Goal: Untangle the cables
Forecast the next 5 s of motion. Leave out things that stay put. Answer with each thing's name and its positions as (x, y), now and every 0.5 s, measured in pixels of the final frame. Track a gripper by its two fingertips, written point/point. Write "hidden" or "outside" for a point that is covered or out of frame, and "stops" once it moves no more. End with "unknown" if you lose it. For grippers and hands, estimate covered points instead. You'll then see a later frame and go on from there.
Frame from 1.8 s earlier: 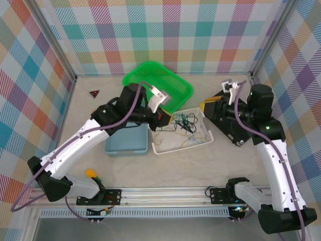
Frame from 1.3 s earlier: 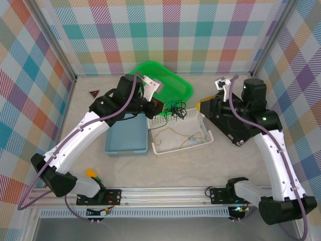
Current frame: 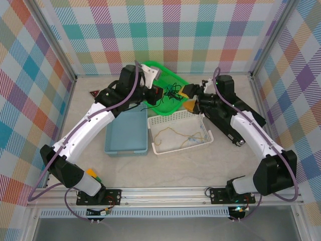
thin green cable: (171, 93) (168, 91) (167, 86) (175, 83) (185, 76) (183, 74) (169, 74) (154, 73) (149, 77) (162, 91) (167, 91)
short black cable: (164, 98) (160, 95) (161, 90) (176, 88) (193, 83) (202, 80) (211, 83) (219, 85) (219, 85) (216, 85) (212, 85)
long black cable: (174, 92) (171, 90) (169, 86) (187, 84) (209, 80) (220, 78) (224, 78) (228, 77) (228, 77) (224, 76) (220, 75)
long black cable: (176, 93) (174, 92) (172, 90) (191, 86) (215, 82) (225, 80) (229, 80) (233, 79) (233, 79) (230, 78) (226, 76)
thin green cable: (173, 93) (171, 92) (169, 88) (185, 83) (209, 79) (220, 78) (226, 76) (231, 74) (231, 73) (227, 72) (223, 71)
robot's left gripper: (162, 90)/(162, 91) (162, 90)/(163, 90) (159, 87)/(159, 87) (156, 85)/(156, 85) (159, 79)/(159, 79) (151, 75)/(151, 75) (129, 73)/(129, 73) (129, 72)/(130, 72) (138, 69)/(139, 69) (141, 74)/(153, 73) (162, 74)/(170, 82)
robot's right gripper: (179, 93)/(182, 104) (174, 91)/(176, 99) (175, 92)/(176, 92) (198, 84)/(198, 85) (223, 81)/(223, 81) (234, 79)/(235, 79) (242, 80)/(242, 80) (243, 77)/(243, 78) (244, 76)/(244, 76) (240, 75)/(240, 76) (236, 72)/(236, 72)

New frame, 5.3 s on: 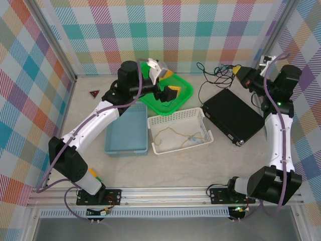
short black cable: (211, 85) (206, 85) (201, 86) (196, 87) (192, 87) (189, 86) (186, 86) (192, 87) (202, 89) stops
long black cable: (218, 74) (215, 75) (208, 75) (202, 75) (200, 74) (203, 71) (202, 74) (209, 78) (219, 86) (218, 98) (209, 100)
long black cable: (225, 76) (223, 76) (216, 76) (209, 75) (206, 75) (210, 73) (209, 76) (216, 80) (225, 88) (222, 100) (211, 102)
thin green cable: (221, 71) (219, 72) (213, 71) (206, 70) (204, 69) (207, 68) (208, 70) (214, 75) (224, 86) (220, 100) (206, 102)
robot's left gripper: (172, 74)/(180, 88) (178, 83)/(185, 96) (179, 76)/(184, 84) (173, 90)/(181, 100) (175, 85)/(183, 97) (182, 87)/(182, 87) (171, 86)/(172, 87) (176, 83)/(176, 83) (196, 90)/(196, 90) (202, 84)/(202, 85) (202, 82)/(202, 82)
robot's right gripper: (234, 70)/(234, 70) (231, 69)/(231, 69) (211, 82)/(211, 81) (212, 74)/(213, 73) (212, 67)/(212, 67) (213, 66)/(213, 67) (217, 75)/(217, 75) (220, 77)/(220, 77) (234, 92)/(234, 93) (249, 100)/(250, 108) (240, 93)/(247, 101)

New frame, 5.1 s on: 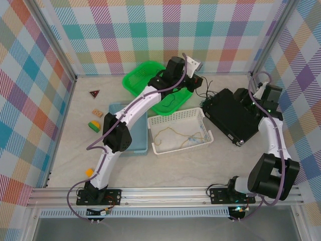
short black cable: (204, 89) (204, 86) (203, 83) (203, 79) (202, 75) (190, 67) (168, 64) (149, 62) (133, 70) (123, 101) (122, 132)
long black cable: (209, 99) (203, 96) (201, 96) (199, 95) (198, 89) (203, 82) (210, 85) (210, 89) (216, 85) (219, 83) (216, 85)
long black cable: (211, 102) (206, 98) (205, 97) (203, 95) (202, 87) (208, 81) (216, 83) (220, 85) (225, 81) (228, 78) (227, 78)
thin green cable: (206, 102) (203, 97) (201, 96) (198, 94) (197, 87) (202, 80) (211, 85) (215, 88) (219, 83) stops
robot's left gripper: (202, 80)/(203, 80) (204, 74)/(204, 75) (204, 74)/(204, 74) (204, 67)/(205, 67) (202, 62)/(202, 63) (181, 57)/(182, 57) (153, 48)/(153, 49) (140, 48)/(141, 48) (122, 53)/(122, 53) (106, 87)/(107, 87) (99, 99)/(118, 97)
robot's right gripper: (236, 93)/(243, 100) (208, 107)/(218, 102) (203, 103)/(213, 94) (200, 99)/(205, 92) (202, 85)/(202, 85) (210, 76)/(210, 76) (222, 79)/(222, 79) (230, 74)/(230, 74) (234, 68)/(234, 68) stops

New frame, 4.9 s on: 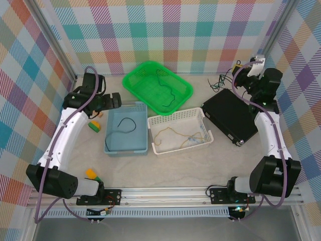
long black cable: (217, 85) (213, 86) (204, 95) (200, 101) (200, 102) (201, 101) (201, 100) (197, 100) (191, 100) (185, 99) (180, 99)
long black cable: (228, 78) (226, 78) (217, 82) (214, 86) (214, 87) (214, 84) (218, 80) (222, 75) (223, 75) (224, 76) (225, 78)
thin green cable: (220, 83) (216, 84) (208, 92) (205, 97) (204, 99) (204, 98) (207, 92) (208, 87) (204, 91) (199, 96) (194, 101)
robot's left gripper: (95, 104)/(115, 101) (139, 90)/(153, 98) (166, 91)/(171, 110) (180, 92)/(180, 111) (188, 98)/(186, 111) (187, 108)/(187, 108) (183, 113)/(183, 113) (174, 116)/(174, 116) (161, 117)/(161, 117) (151, 113)/(151, 114) (148, 102)/(148, 102)
robot's right gripper: (235, 66)/(236, 66) (235, 67)/(235, 67) (227, 70)/(227, 70) (223, 74)/(223, 74) (222, 75)/(223, 75) (222, 73)/(222, 73) (226, 67)/(226, 67) (236, 61)/(236, 61) (246, 53)/(247, 53) (250, 48)/(251, 48) (258, 48)/(258, 48)

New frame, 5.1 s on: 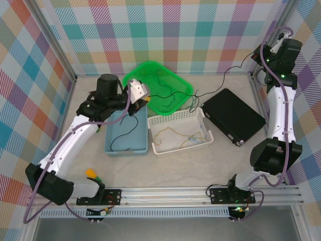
long black cable: (179, 98) (182, 91) (192, 86) (196, 85) (190, 84) (180, 85) (175, 86) (170, 86) (168, 89) (168, 92) (164, 92)
long black cable: (225, 78) (225, 67) (219, 64) (213, 66) (222, 71) (227, 83) (230, 84) (232, 80) (233, 77) stops
thin green cable: (193, 102) (197, 97) (203, 97) (203, 102) (198, 99) (190, 101) (193, 98) (194, 95) (193, 94) (194, 93) (189, 93)
robot's left gripper: (149, 98)/(149, 98) (153, 85)/(154, 85) (168, 75)/(168, 75) (173, 72)/(173, 72) (171, 69)/(171, 69) (156, 67)/(156, 67) (140, 73)/(140, 73) (133, 79)/(134, 79) (125, 86)/(125, 86) (119, 93)/(119, 93) (109, 94)/(109, 94)
robot's right gripper: (259, 48)/(260, 48) (258, 38)/(258, 38) (232, 35)/(232, 35) (225, 40)/(225, 40) (241, 43)/(241, 43) (258, 63)/(258, 63) (268, 63)/(268, 64) (271, 61)/(271, 61) (271, 57)/(272, 58) (275, 53)/(276, 54) (278, 53)/(278, 53)

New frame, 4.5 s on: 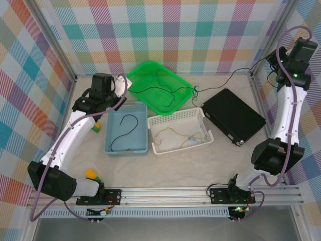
long black cable: (168, 92) (164, 92) (161, 92) (169, 91) (177, 86) (180, 81) (180, 80) (181, 80) (181, 80) (185, 80) (186, 79)
long black cable: (232, 76) (232, 77) (232, 78) (233, 87) (233, 92) (230, 102) (227, 105) (227, 106) (226, 107) (226, 96) (221, 93)
thin green cable: (194, 93) (189, 93) (186, 93) (189, 100) (186, 103) (186, 103) (186, 103) (186, 103) (186, 103) (189, 99) (191, 97)
robot's left gripper: (119, 93)/(119, 93) (109, 94)/(109, 94) (105, 93)/(105, 93) (129, 82)/(129, 82) (153, 64)/(153, 65) (159, 45)/(159, 46) (161, 45)/(161, 45) (160, 45)/(161, 45) (160, 45)/(161, 45) (165, 45)/(165, 45) (170, 47)/(170, 47)
robot's right gripper: (276, 53)/(276, 54) (278, 53)/(278, 53) (280, 55)/(281, 55) (273, 64)/(273, 64) (264, 73)/(264, 73) (253, 88)/(256, 92) (241, 91)/(250, 97) (232, 101)/(236, 110) (229, 102)/(230, 104) (239, 85)/(239, 85) (237, 78)/(237, 78)

